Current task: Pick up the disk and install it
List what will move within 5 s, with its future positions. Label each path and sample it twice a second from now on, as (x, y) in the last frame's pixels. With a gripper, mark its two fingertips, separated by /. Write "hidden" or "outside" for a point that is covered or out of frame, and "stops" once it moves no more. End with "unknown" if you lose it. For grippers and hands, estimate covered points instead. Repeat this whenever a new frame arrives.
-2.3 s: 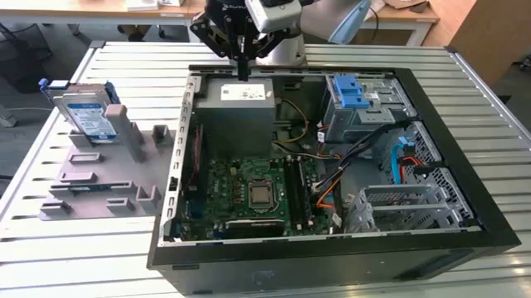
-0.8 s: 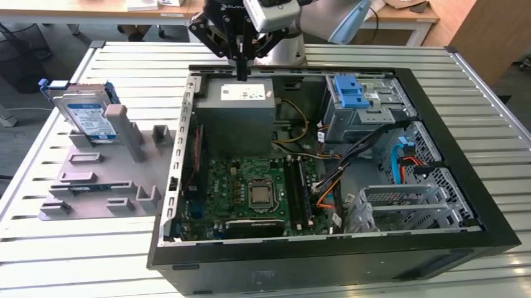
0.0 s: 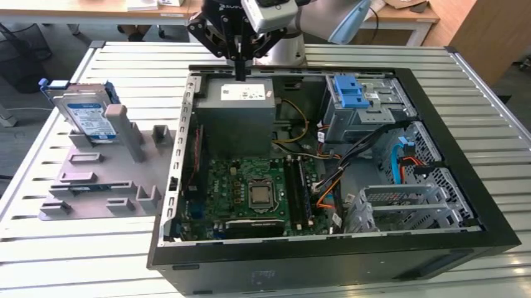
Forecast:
gripper: (243, 78)/(243, 78) (242, 78)/(241, 78) (241, 78)/(240, 78) (240, 78)/(240, 78) (239, 78)/(239, 78) (239, 78)/(238, 78) (237, 79)/(237, 79) (235, 79)/(234, 79) (231, 77)/(230, 77) (227, 75)/(227, 75) (224, 74)/(224, 74)

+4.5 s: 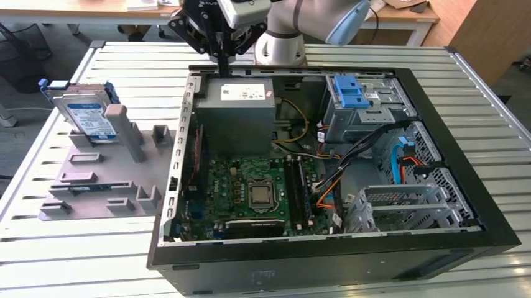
gripper: (227, 75)/(227, 75) (224, 74)/(224, 74) (221, 72)/(220, 72) (218, 72)/(217, 72) (215, 70)/(214, 70) (212, 68)/(212, 68) (212, 67)/(211, 67) (210, 67)/(210, 67) (207, 67)/(206, 67) (198, 67)/(198, 67) (189, 67)/(189, 67)

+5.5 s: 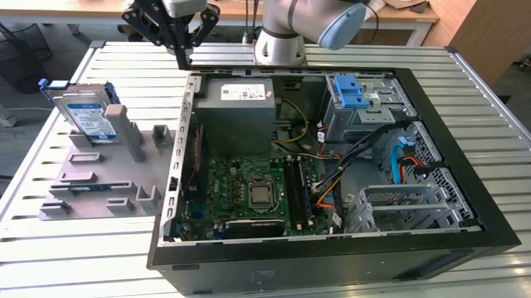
gripper: (188, 68)/(187, 68) (187, 68)/(187, 68) (183, 67)/(183, 67) (178, 67)/(177, 67) (172, 67)/(172, 67) (167, 67)/(167, 67) (162, 67)/(162, 67) (158, 67)/(158, 67) (154, 67)/(154, 67) (151, 67)/(150, 67) (147, 66)/(147, 66)

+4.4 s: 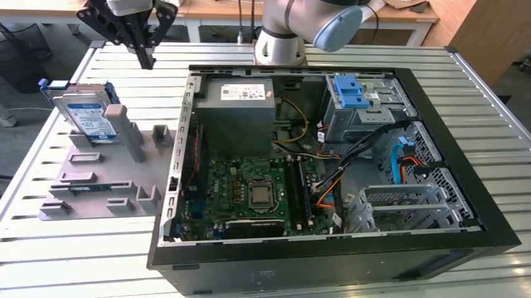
gripper: (151, 67)/(151, 67) (148, 67)/(147, 67) (144, 66)/(144, 66) (141, 66)/(140, 66) (138, 66)/(137, 66) (134, 66)/(133, 66) (129, 66)/(129, 66) (125, 65)/(125, 65) (121, 65)/(121, 65) (117, 65)/(117, 65) (113, 65)/(112, 65)

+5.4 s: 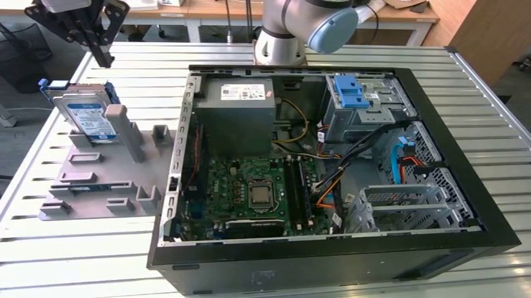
gripper: (109, 64)/(109, 64) (104, 64)/(104, 64) (99, 64)/(99, 64) (95, 63)/(94, 63) (90, 63)/(90, 63) (86, 63)/(85, 63) (81, 62)/(80, 62) (76, 62)/(75, 62) stops

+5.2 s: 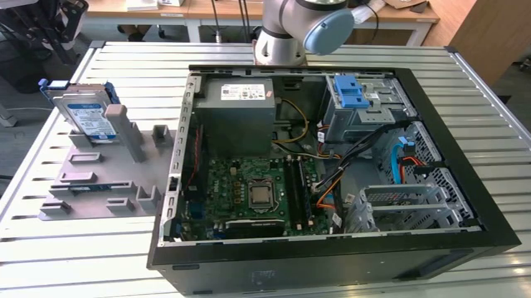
gripper: (73, 61)/(73, 61) (72, 62)/(72, 62) (70, 62)/(69, 62) (65, 62)/(65, 61) (59, 62)/(59, 61) (53, 62)/(53, 62) stops

